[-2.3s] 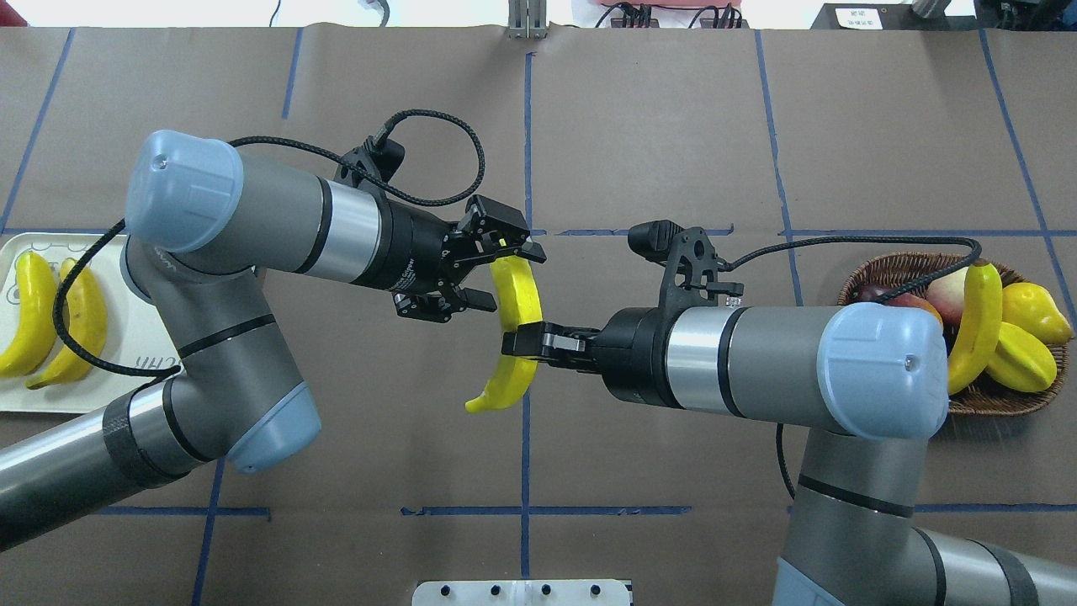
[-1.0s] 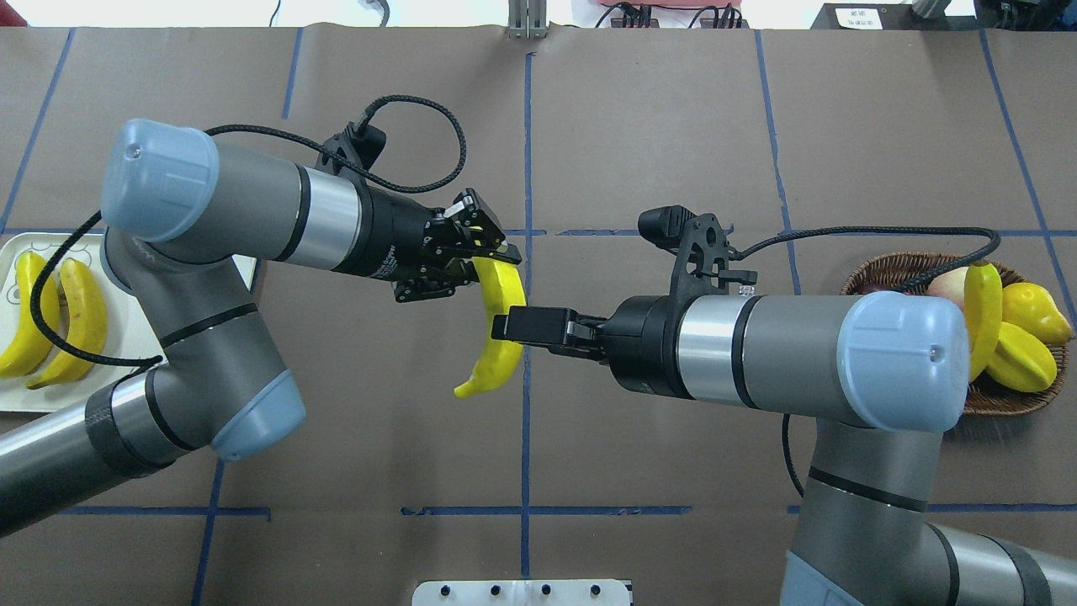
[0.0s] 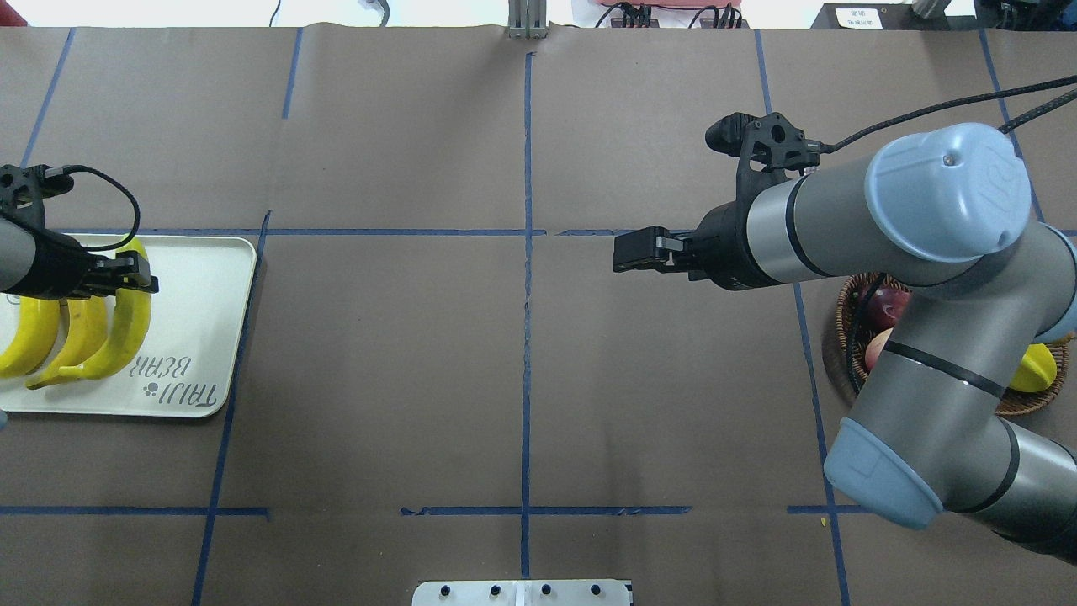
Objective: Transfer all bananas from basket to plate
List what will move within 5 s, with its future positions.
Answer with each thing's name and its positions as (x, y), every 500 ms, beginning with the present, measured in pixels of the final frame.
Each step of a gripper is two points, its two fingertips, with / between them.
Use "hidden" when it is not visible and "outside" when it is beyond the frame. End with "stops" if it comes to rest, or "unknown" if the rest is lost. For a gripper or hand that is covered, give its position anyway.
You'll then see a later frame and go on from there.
robot's left gripper: (140, 289)/(161, 284) (102, 301)/(133, 295) (91, 296)/(155, 282) (123, 269)/(189, 253) (136, 262)/(202, 243) (148, 258)/(213, 238) (153, 257)/(218, 236) (158, 262)/(222, 242) stops
robot's right gripper: (615, 263)/(684, 272) (633, 256)/(703, 261) (672, 249)/(740, 253) (803, 264)/(868, 259) (942, 294)/(1004, 288) (991, 332)/(1046, 332) (976, 328)/(1028, 329) (959, 345)/(1011, 345) (953, 346)/(1004, 345) (955, 348)/(986, 347) (974, 333)/(974, 333)

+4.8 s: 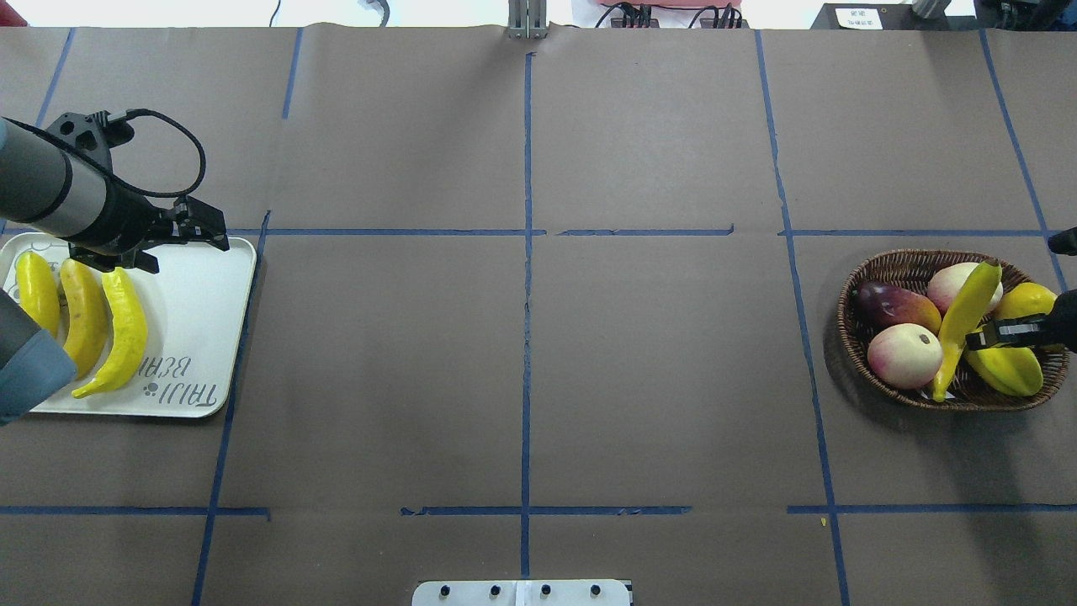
straighter yellow banana: (961, 325) (961, 325) (961, 325) (961, 325) (959, 325) (953, 326) (971, 311) (1002, 266) (898, 224) (716, 233) (590, 309)
robot's left gripper: (159, 265)/(224, 245) (160, 265)/(225, 245) (160, 266)/(224, 245) (159, 266)/(224, 245) (159, 266)/(224, 245) (160, 266)/(225, 246) (162, 266)/(226, 246) (164, 266)/(229, 245) (216, 247)/(276, 219) (268, 228)/(318, 196) (296, 241)/(341, 214)
robot's right gripper: (968, 341)/(970, 341) (979, 326)/(981, 326) (957, 324)/(990, 325) (929, 321)/(983, 321) (924, 326)/(977, 326) (932, 328)/(959, 328) (948, 313)/(974, 314) (1003, 270)/(1025, 272) (894, 214)/(914, 215) (693, 225)/(717, 224) (565, 317)/(592, 310)

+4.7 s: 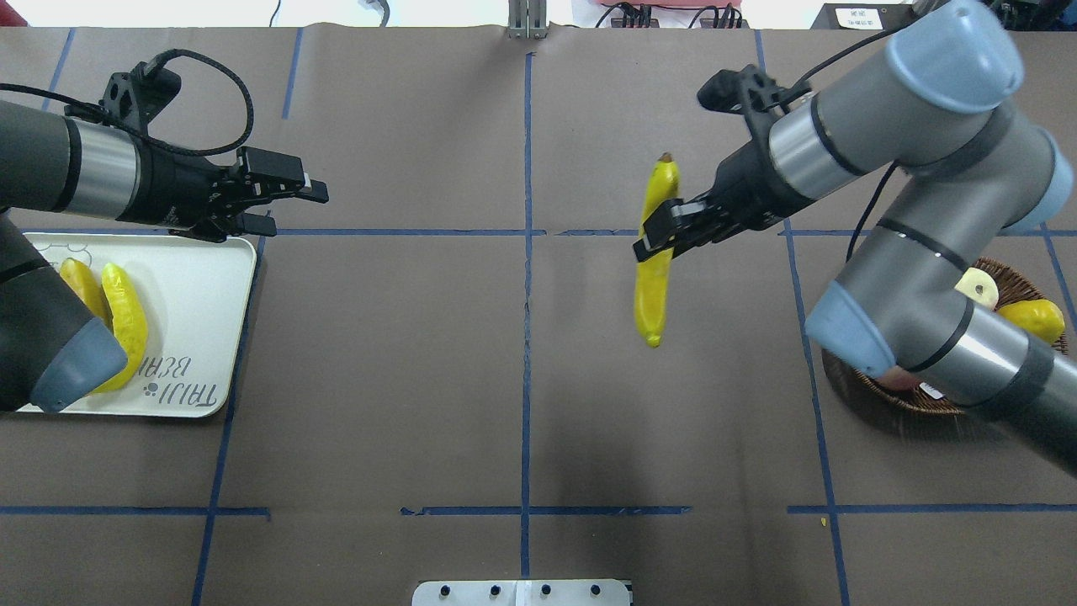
straighter yellow banana: (655, 251) (557, 339) (523, 357) (513, 352) (513, 352) (513, 353) (513, 353) (513, 355) (513, 355) (515, 354) (527, 353)
robot's left gripper: (277, 227)/(326, 196) (316, 252)/(361, 226) (402, 270)/(450, 234) (463, 278)/(511, 237) (486, 295)/(535, 255) (492, 302)/(542, 263) (493, 301)/(543, 263) (499, 299)/(549, 260) (508, 296)/(548, 265) stops
robot's right gripper: (640, 253)/(665, 250) (535, 343)/(563, 334) (503, 354)/(533, 345) stops

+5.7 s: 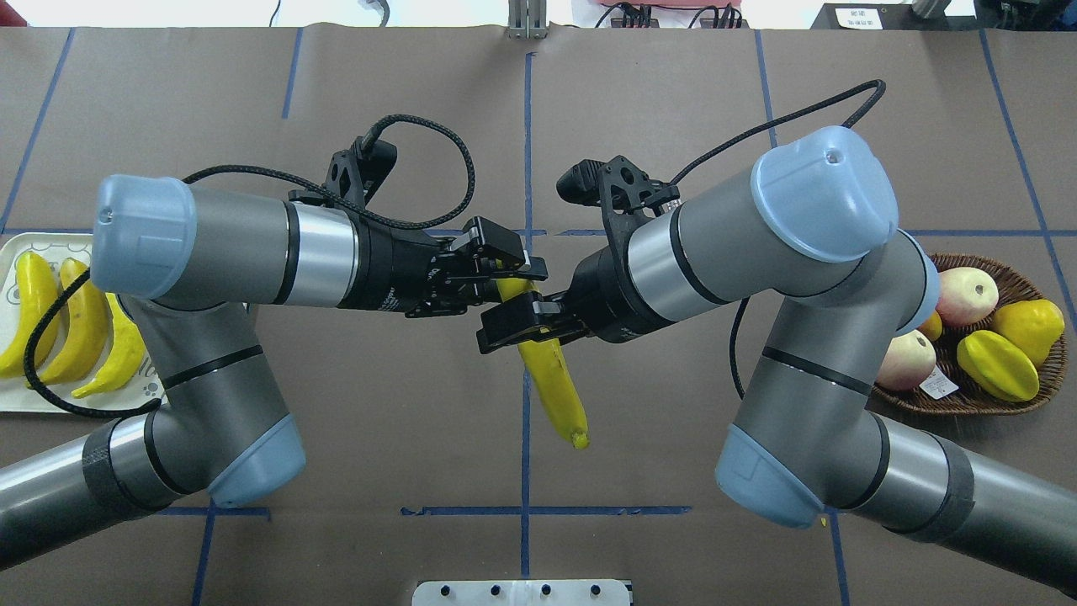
straighter yellow banana: (544, 353) (541, 340) (538, 330) (517, 313) (437, 284) (284, 266) (179, 276) (160, 293) (162, 311) (148, 324) (147, 320)
robot's left gripper: (517, 291)/(544, 270) (514, 278)/(536, 260) (509, 272)/(531, 253) (499, 263)/(521, 244) (432, 229)/(452, 210) (280, 219)/(298, 202) (169, 229)/(186, 217) (140, 239)/(158, 229) (159, 267)/(179, 259) (147, 283)/(168, 277) (123, 275)/(154, 268)
robot's right gripper: (483, 344)/(552, 337) (488, 343)/(557, 337) (505, 346)/(574, 339) (523, 307)/(592, 305) (585, 215)/(651, 225) (666, 134)/(728, 155) (709, 97)/(768, 126) (734, 90)/(792, 121) (744, 91)/(802, 122) (749, 89)/(807, 120) (761, 83)/(818, 115)

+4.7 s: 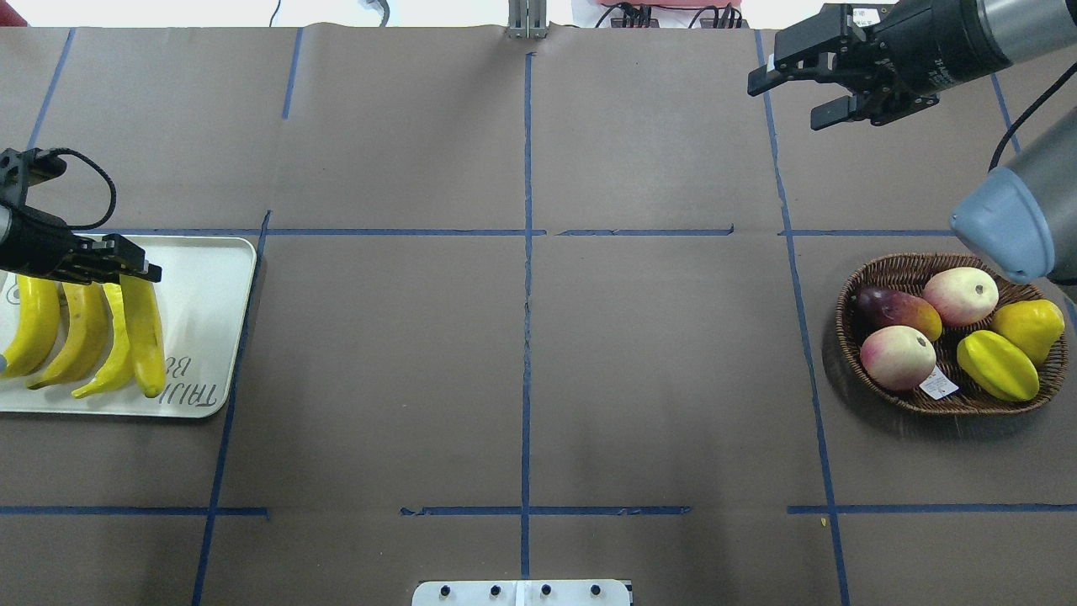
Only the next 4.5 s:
straighter yellow banana: (143, 328) (150, 314) (160, 296) stops
robot's left gripper: (139, 281)/(160, 276) (107, 269)/(148, 259) (55, 243)/(100, 230) outside outside outside outside outside stops
robot's right gripper: (751, 88)/(808, 119) (767, 82)/(824, 114) (834, 87)/(890, 114) (954, 119)/(1013, 119) outside outside outside outside outside outside

